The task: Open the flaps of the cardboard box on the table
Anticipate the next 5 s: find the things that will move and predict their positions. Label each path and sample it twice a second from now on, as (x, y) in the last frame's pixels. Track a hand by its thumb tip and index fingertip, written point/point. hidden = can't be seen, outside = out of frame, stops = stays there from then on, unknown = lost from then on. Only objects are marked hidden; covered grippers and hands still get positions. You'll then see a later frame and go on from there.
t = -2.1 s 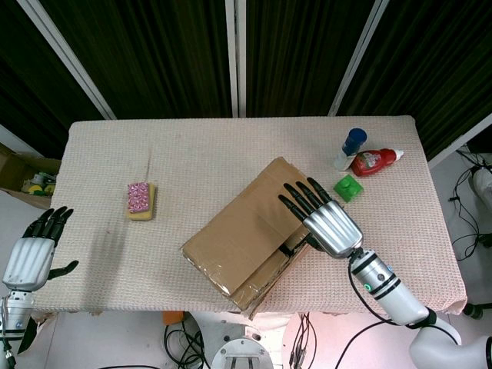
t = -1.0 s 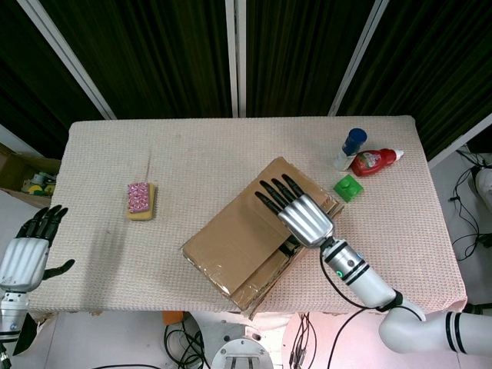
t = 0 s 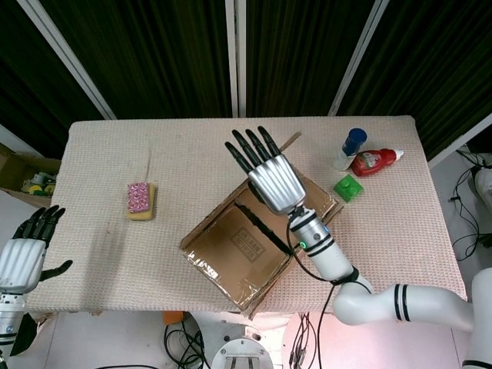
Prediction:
brown cardboard box: (260, 231) (250, 220) (260, 233) (260, 234) (260, 234) (260, 234) (260, 234) (259, 235) stops
left robot hand: (71, 262)/(65, 209) (71, 262)/(65, 209) (72, 263)/(67, 210) (109, 261)/(111, 206) (175, 259)/(185, 207) (224, 251)/(239, 216) (244, 249)/(258, 221) (254, 252)/(265, 223) (256, 251)/(270, 219) (249, 253)/(264, 218) (227, 262)/(242, 225)
right robot hand: (245, 178)/(226, 143) (231, 165)/(208, 128) (250, 172)/(231, 133) (344, 189)/(339, 147) (423, 216)/(437, 173) (451, 234)/(474, 193) (455, 236)/(480, 196) (458, 237)/(484, 197) (459, 235)/(486, 195) (457, 233)/(485, 193) (455, 232)/(482, 192)

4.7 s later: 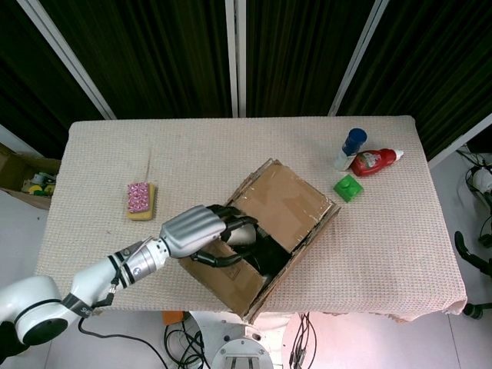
left robot hand: (243, 256)/(257, 221) (217, 267)/(233, 227) (200, 268)/(218, 225) (198, 264)/(219, 219) (225, 248)/(249, 203) (246, 228)/(270, 189) (260, 221)/(281, 181) (278, 190)/(293, 141) (307, 170)/(316, 118) (331, 164)/(335, 113) (304, 177)/(306, 123)
right robot hand: (457, 232)/(484, 193) (454, 232)/(481, 192) (450, 234)/(476, 194) (452, 234)/(478, 196) (465, 234)/(490, 201) (473, 234)/(490, 211) (477, 234)/(490, 217) (479, 238)/(490, 225) stops

